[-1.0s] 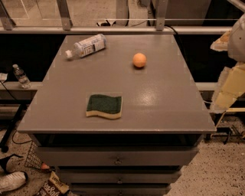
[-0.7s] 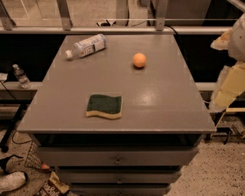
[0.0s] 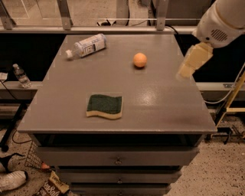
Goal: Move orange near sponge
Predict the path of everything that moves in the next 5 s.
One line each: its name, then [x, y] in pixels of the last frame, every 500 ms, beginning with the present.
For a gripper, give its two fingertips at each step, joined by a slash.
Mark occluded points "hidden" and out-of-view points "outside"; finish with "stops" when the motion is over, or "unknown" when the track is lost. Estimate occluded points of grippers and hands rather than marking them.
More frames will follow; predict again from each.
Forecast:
orange: [140, 60] [140, 60] [140, 60] [140, 60] [140, 60] [140, 60] [140, 61] [140, 62] [142, 62] [139, 69] [138, 72]
robot gripper: [180, 78]/[193, 34] [160, 69]/[182, 39] [148, 67]/[172, 42] [138, 66]/[161, 45] [129, 67]/[149, 49] [126, 68]/[145, 52] [129, 67]/[144, 56] [133, 66]/[143, 59] [134, 65]/[145, 59] [130, 72]/[144, 66] [128, 75]/[143, 70]

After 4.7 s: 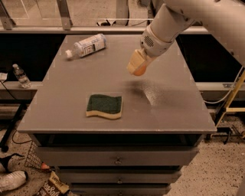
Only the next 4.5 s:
orange: [139, 68] [137, 74] [132, 82] [124, 90] [120, 92] stops
green and yellow sponge: [104, 106] [104, 106] [104, 107] [103, 107] [102, 108] [101, 109] [99, 110] [98, 110] stops
robot gripper: [129, 71]/[144, 65] [128, 77]/[143, 73] [122, 84]/[138, 81] [114, 93]/[131, 90] [110, 96]/[129, 93] [108, 96]/[128, 93] [106, 96]/[128, 93] [102, 93]/[137, 90] [97, 91]/[147, 87] [119, 83]/[170, 83]

